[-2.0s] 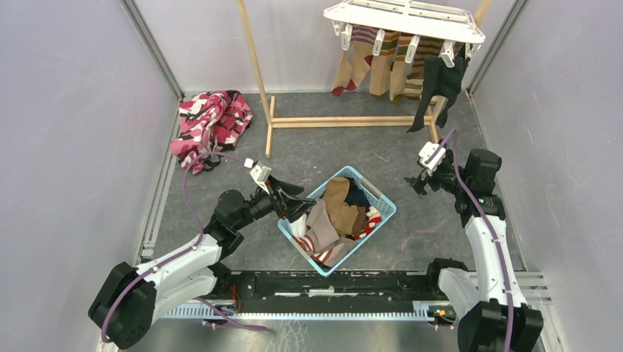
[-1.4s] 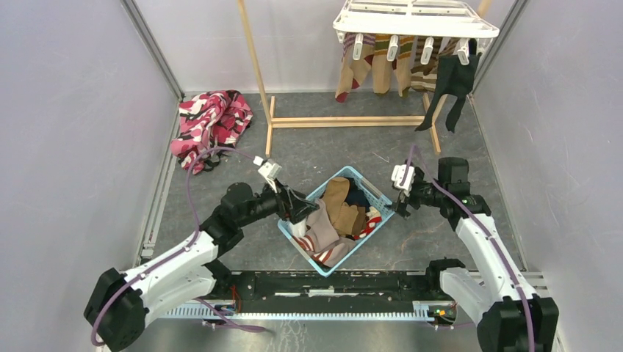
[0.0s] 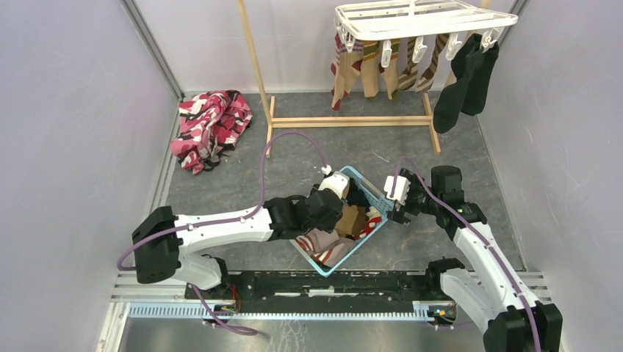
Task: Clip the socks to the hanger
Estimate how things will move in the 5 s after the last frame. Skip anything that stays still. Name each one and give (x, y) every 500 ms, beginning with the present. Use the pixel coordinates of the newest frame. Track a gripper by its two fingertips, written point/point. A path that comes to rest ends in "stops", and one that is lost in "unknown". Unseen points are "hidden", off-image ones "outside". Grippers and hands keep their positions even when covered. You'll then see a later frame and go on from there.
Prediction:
grey sock with red-striped cuff: (317, 229) (317, 229) (317, 229) (324, 224) (334, 223) (343, 226) (351, 219) (359, 204) (345, 179) (345, 178) (353, 190)
robot's left gripper: (323, 209)/(335, 217) (318, 211)/(327, 214) (322, 209)/(322, 209) (327, 198)/(327, 198) (348, 208)/(348, 208) (356, 220)/(356, 220) (360, 220)/(360, 220) (323, 204)/(337, 222) (319, 217)/(323, 209) (337, 206)/(328, 188) (342, 191)/(341, 189)
robot's right gripper: (386, 211)/(394, 184) (386, 212)/(394, 185) (386, 213)/(393, 186) (382, 219)/(387, 190) (377, 225)/(371, 194) (368, 229)/(360, 198) (360, 215)/(359, 214) (366, 178)/(366, 178) (356, 153)/(356, 153) (354, 155)/(354, 155) (365, 166)/(365, 166)

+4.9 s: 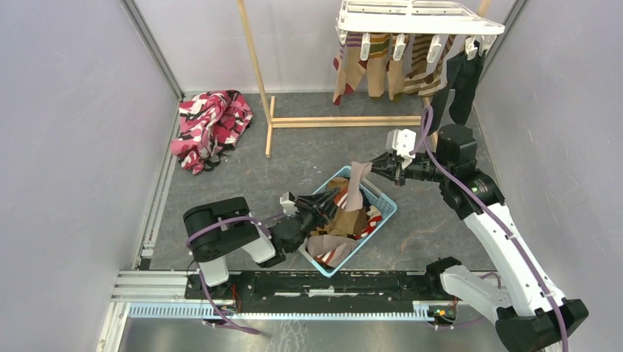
grey sock with red-striped cuff: (353, 189) (353, 197) (342, 201) (343, 203) (352, 205) (355, 209) (356, 215) (356, 217) (356, 218) (354, 218) (349, 217)
white clip hanger: (420, 18) (417, 19) (415, 19) (412, 20) (409, 20) stops
robot's left gripper: (343, 192)/(341, 188) (327, 183)/(327, 183) (338, 157)/(338, 157) (354, 181)/(354, 181) (359, 177)/(359, 177) (330, 176)/(343, 205) (335, 197)/(341, 222) (353, 197)/(355, 209) (358, 206)/(358, 206) (353, 201)/(353, 201) (342, 201)/(342, 201)
robot's right gripper: (363, 165)/(363, 165) (377, 177)/(378, 170) (377, 205)/(377, 175) (359, 200)/(356, 171) (357, 192)/(357, 190) (366, 193)/(366, 193) (368, 203)/(368, 203) (368, 205)/(368, 205) (368, 205)/(368, 205) (376, 198)/(375, 166) (379, 128)/(395, 93)

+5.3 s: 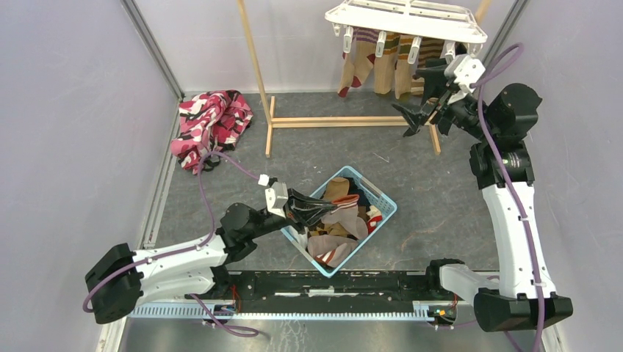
white clip hanger: (407, 21) (408, 21) (414, 19) (418, 18) stops
robot's right gripper: (394, 100)/(417, 71) (399, 75)/(422, 55) (404, 55)/(425, 47) (404, 51)/(425, 45) (405, 54)/(425, 50) (420, 51)/(440, 48) (420, 49)/(440, 43) (422, 46)/(444, 38) (422, 46)/(444, 37) (420, 44)/(443, 35) (418, 41)/(440, 33)

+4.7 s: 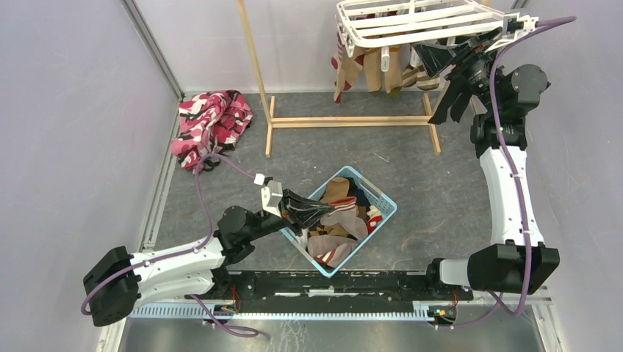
robot's right gripper: (418, 42)/(440, 35) (419, 40)/(440, 32) (420, 39)/(442, 30) (422, 39)/(444, 30) (423, 42)/(444, 32) (427, 42)/(447, 32) (423, 38)/(440, 30) (423, 36)/(440, 26) (435, 37)/(453, 26) (436, 41)/(452, 31) (436, 41)/(452, 31)

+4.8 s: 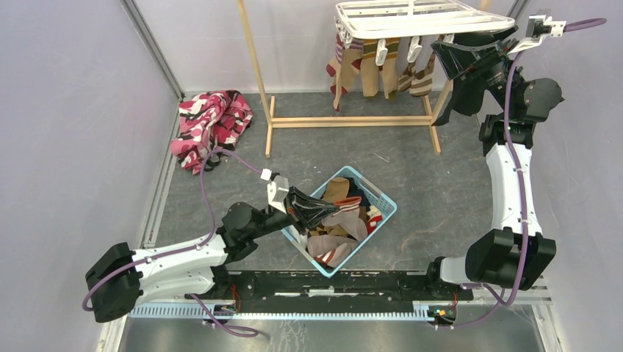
grey sock with red-striped cuff: (348, 216) (348, 216) (349, 216) (349, 216) (349, 216) (349, 216) (349, 215) (351, 212) (354, 209) (361, 205) (366, 203)
robot's left gripper: (339, 205)/(339, 205) (339, 205)/(339, 205) (341, 205)/(341, 205) (341, 205)/(341, 205) (341, 205)/(341, 205) (342, 206)/(342, 206) (342, 206)/(342, 206) (343, 204)/(343, 204) (350, 196)/(350, 196) (366, 187)/(366, 187) (372, 182)/(372, 182)
robot's right gripper: (436, 41)/(451, 31) (435, 39)/(451, 29) (431, 38)/(445, 27) (432, 38)/(447, 26) (437, 41)/(452, 29) (438, 42)/(452, 31) (440, 41)/(452, 32) (438, 53)/(461, 37) (440, 109)/(471, 89) (396, 201)/(400, 170) (388, 197)/(389, 173)

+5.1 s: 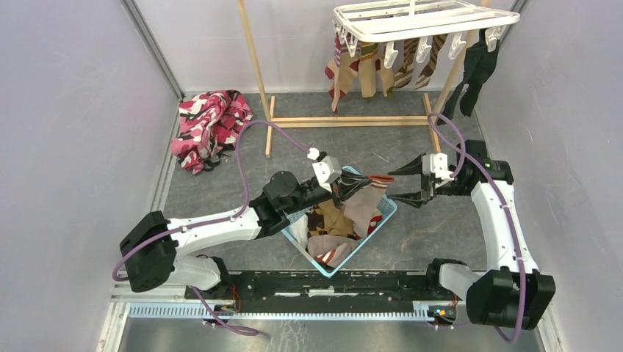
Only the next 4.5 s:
grey sock with red-striped cuff: (367, 202) (374, 192) (377, 189) (395, 172) (413, 156) (428, 143) (424, 150) (420, 153) (420, 157) (427, 147)
robot's left gripper: (372, 179)/(372, 179) (373, 172)/(373, 172) (375, 172)/(375, 172) (360, 123)/(372, 144) (406, 95)/(420, 122) (408, 112)/(416, 144) (424, 121)/(428, 138) (428, 129)/(428, 129) (423, 128)/(423, 128) (406, 111)/(416, 134)
robot's right gripper: (387, 195)/(388, 173) (386, 184)/(386, 167) (387, 170)/(387, 170) (419, 141)/(419, 141) (448, 113)/(448, 113) (444, 119)/(444, 119) (439, 123)/(439, 123) (431, 135)/(436, 125) (434, 128)/(435, 127) (442, 118)/(442, 118)

